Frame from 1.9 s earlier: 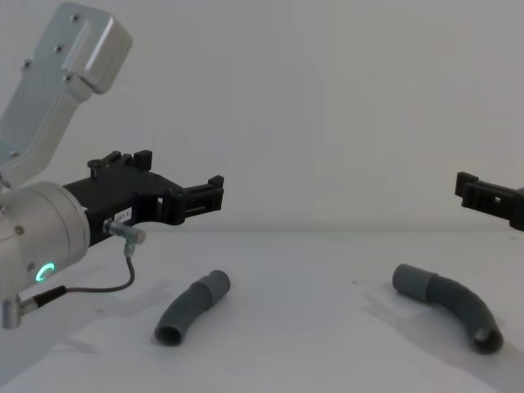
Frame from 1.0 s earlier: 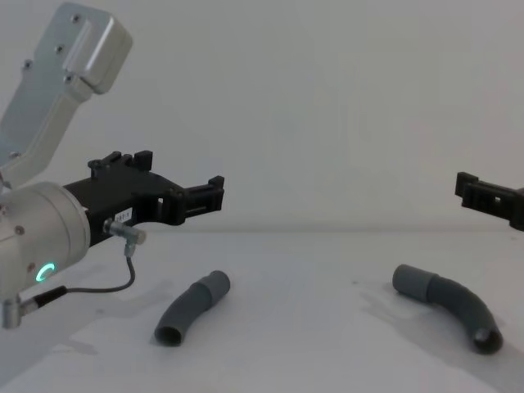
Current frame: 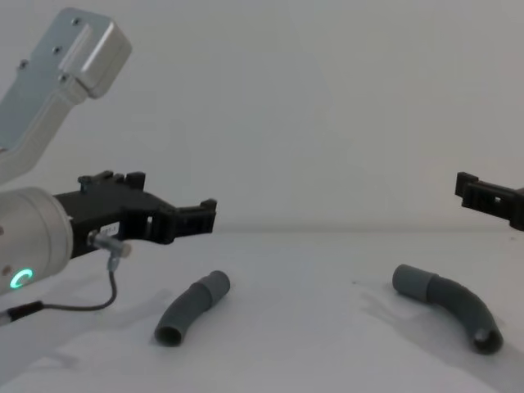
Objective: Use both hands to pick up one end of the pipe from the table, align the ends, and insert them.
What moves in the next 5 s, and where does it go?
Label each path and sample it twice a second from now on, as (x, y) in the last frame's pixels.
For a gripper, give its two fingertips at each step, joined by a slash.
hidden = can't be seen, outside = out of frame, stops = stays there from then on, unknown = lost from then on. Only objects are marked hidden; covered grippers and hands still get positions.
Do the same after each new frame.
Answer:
left gripper: (209, 215)/(136, 185) (195, 247)/(124, 217) (194, 270)/(125, 240) (202, 285)/(135, 257) (210, 298)/(144, 272) (219, 304)/(154, 279) (224, 307)/(159, 284) (228, 310)/(163, 287) (224, 308)/(172, 291) (220, 307)/(177, 293) (217, 307)/(181, 294)
right gripper: (463, 185)/(522, 196) (463, 185)/(522, 196) (463, 185)/(522, 196) (463, 185)/(522, 196) (463, 185)/(522, 196) (463, 185)/(522, 196) (463, 185)/(522, 196) (463, 185)/(522, 196) (463, 185)/(522, 196) (463, 186)/(522, 197) (453, 210)/(516, 214)

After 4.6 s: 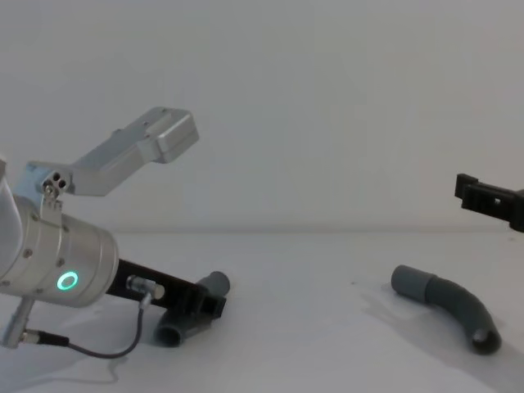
gray hose with white connector: (194, 304) (193, 305) (193, 305) (192, 305) (192, 305) (192, 305) (192, 305) (192, 305) (192, 305) (201, 273) (209, 241)
gray hose with wide cuff: (453, 303) (453, 303) (453, 303) (453, 303) (453, 303) (453, 303) (453, 303) (446, 305) (442, 304) (434, 265) (426, 227)
left gripper: (219, 307)/(178, 293) (217, 307)/(182, 294) (214, 306)/(186, 295) (214, 306)/(187, 296) (214, 306)/(187, 296) (214, 306)/(187, 296) (214, 306)/(187, 296) (214, 306)/(187, 296) (214, 306)/(187, 296) (222, 275)/(197, 263) (231, 244)/(207, 231)
right gripper: (463, 187)/(522, 197) (450, 216)/(514, 218) (437, 245)/(505, 239) (425, 272)/(492, 263) (418, 293)/(482, 282) (415, 302)/(478, 291) (416, 307)/(473, 296) (431, 306)/(458, 299) (439, 305)/(454, 298) (431, 266)/(448, 260) (423, 227)/(442, 222)

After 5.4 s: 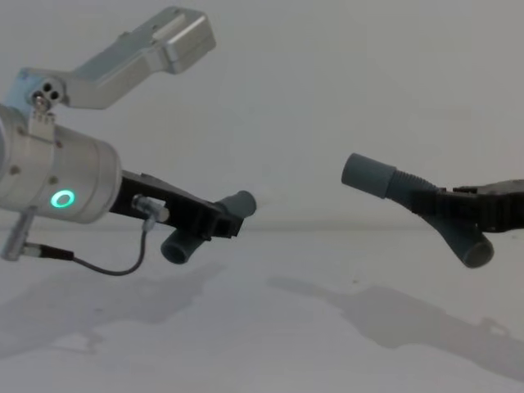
gray hose with white connector: (212, 222) (195, 223) (200, 214) (204, 223) (208, 231) (208, 237) (205, 242) (207, 243) (208, 244) (194, 257) (192, 262)
gray hose with wide cuff: (421, 202) (426, 209) (427, 230) (422, 231) (421, 228) (420, 230) (418, 237) (419, 241) (420, 245) (419, 248) (416, 249)
left gripper: (234, 226)/(212, 212) (218, 230)/(200, 213) (219, 223)/(202, 204) (219, 235)/(205, 211) (222, 244)/(209, 218) (221, 250)/(210, 222) (218, 255)/(207, 226) (220, 256)/(209, 227) (221, 258)/(211, 228) (207, 270)/(197, 241) (204, 275)/(195, 246)
right gripper: (418, 202)/(438, 197) (427, 210)/(442, 200) (433, 234)/(442, 216) (429, 235)/(436, 215) (427, 233)/(434, 213) (426, 235)/(433, 215) (424, 242)/(431, 221) (425, 245)/(432, 225) (426, 249)/(433, 228) (426, 252)/(432, 231) (422, 253)/(429, 233)

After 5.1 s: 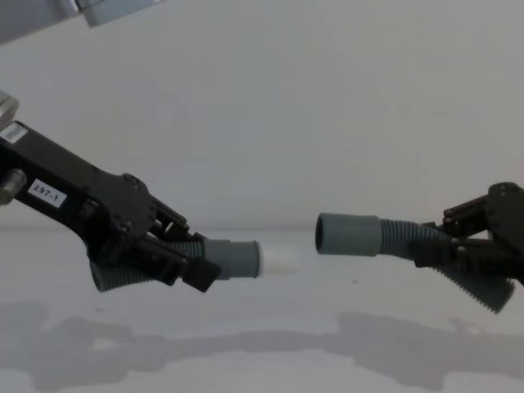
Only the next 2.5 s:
gray hose with white connector: (192, 262) (196, 256) (199, 253) (207, 250) (217, 248) (228, 249)
gray hose with wide cuff: (415, 250) (410, 252) (408, 256) (408, 259) stops
left gripper: (204, 276)/(195, 246) (208, 270)/(199, 241) (210, 266)/(201, 237) (217, 263)/(208, 235) (226, 261)/(217, 234) (238, 262)/(228, 234)
right gripper: (422, 254)/(428, 233) (417, 256)/(423, 237) (414, 260)/(420, 241) stops

